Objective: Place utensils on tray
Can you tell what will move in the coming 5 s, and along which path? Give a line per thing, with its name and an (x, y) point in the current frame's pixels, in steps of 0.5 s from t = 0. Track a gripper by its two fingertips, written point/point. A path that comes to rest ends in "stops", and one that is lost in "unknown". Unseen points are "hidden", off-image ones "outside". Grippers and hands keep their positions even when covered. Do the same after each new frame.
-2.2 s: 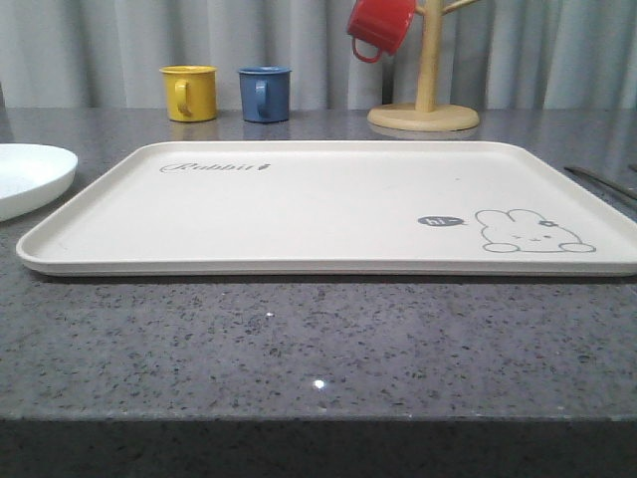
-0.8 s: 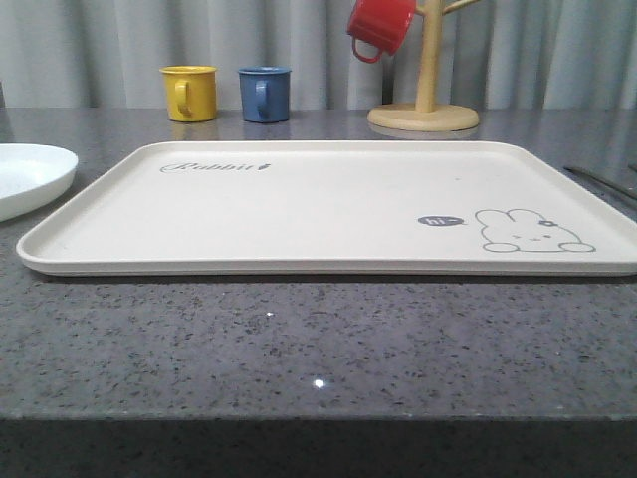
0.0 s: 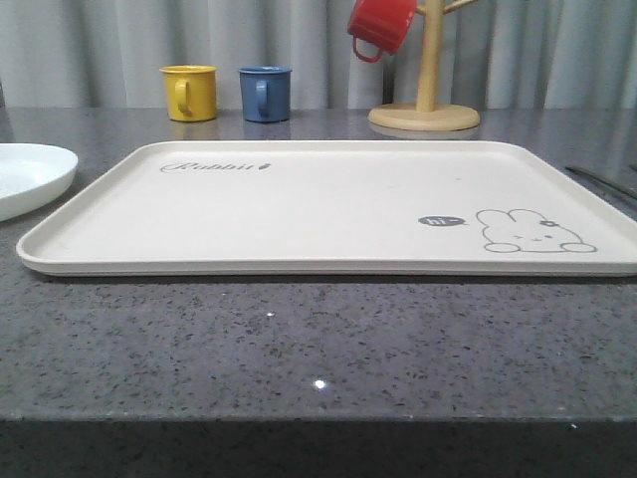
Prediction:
white round plate: (32, 180) (32, 180) (32, 180) (32, 180) (33, 180) (36, 180) (57, 126) (137, 133) (201, 192) (211, 203) (211, 203)
robot's left gripper: outside outside outside outside outside outside outside (39, 81)/(40, 81) (130, 172)/(133, 171) (102, 76)/(140, 70) outside

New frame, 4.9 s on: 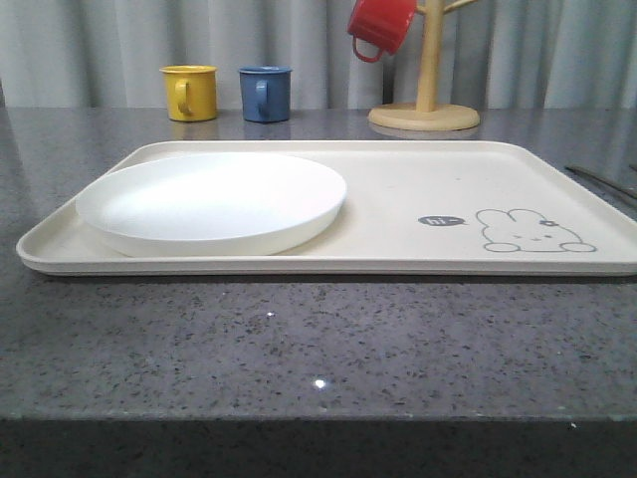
metal fork: (603, 182) (603, 182) (603, 182) (603, 182) (603, 182) (600, 176) (567, 166) (492, 152) (435, 200) (428, 211) (428, 211)
robot's right gripper: outside outside outside outside (622, 184)/outside outside outside (476, 117)/(486, 117) (423, 186)/(432, 187) (400, 184)/(435, 187) (468, 75)/(509, 72)

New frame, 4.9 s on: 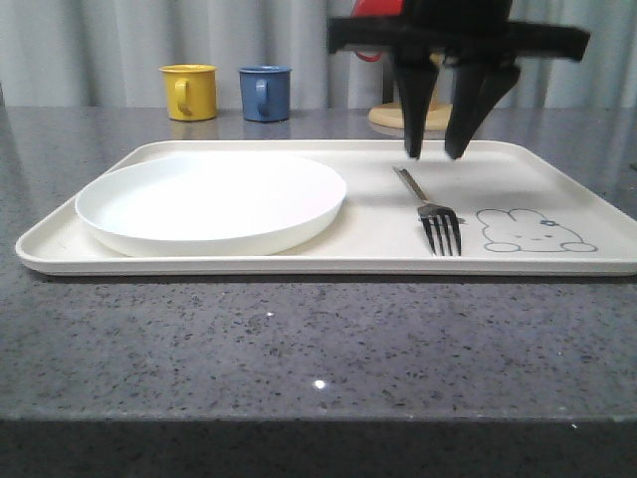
pair of metal chopsticks: (633, 167) (633, 167) (633, 167) (632, 168) (609, 131) (525, 149) (480, 197) (473, 209) stops
robot's right gripper: (426, 134)/(465, 135) outside outside outside outside (528, 136)/(550, 139) (480, 200)/(501, 204) (530, 101)/(584, 105) outside outside outside

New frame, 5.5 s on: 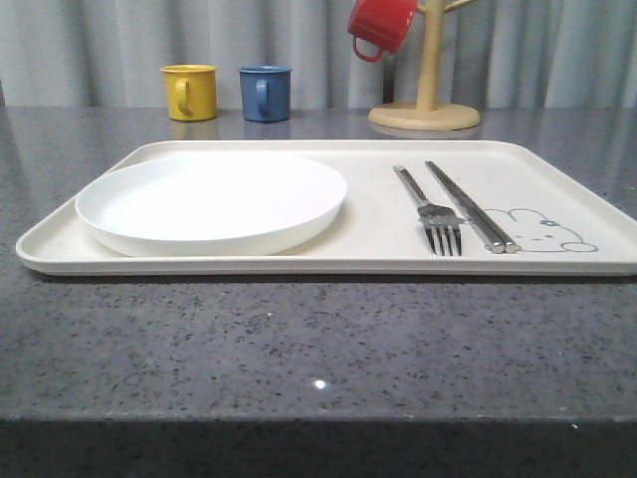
metal spoon: hidden hidden hidden (580, 102) (558, 185) (561, 212) stops
robot's right gripper: outside outside outside (586, 96)/(597, 97) (530, 168)/(541, 169) (534, 191)/(561, 193) (546, 101)/(589, 104) outside outside outside outside

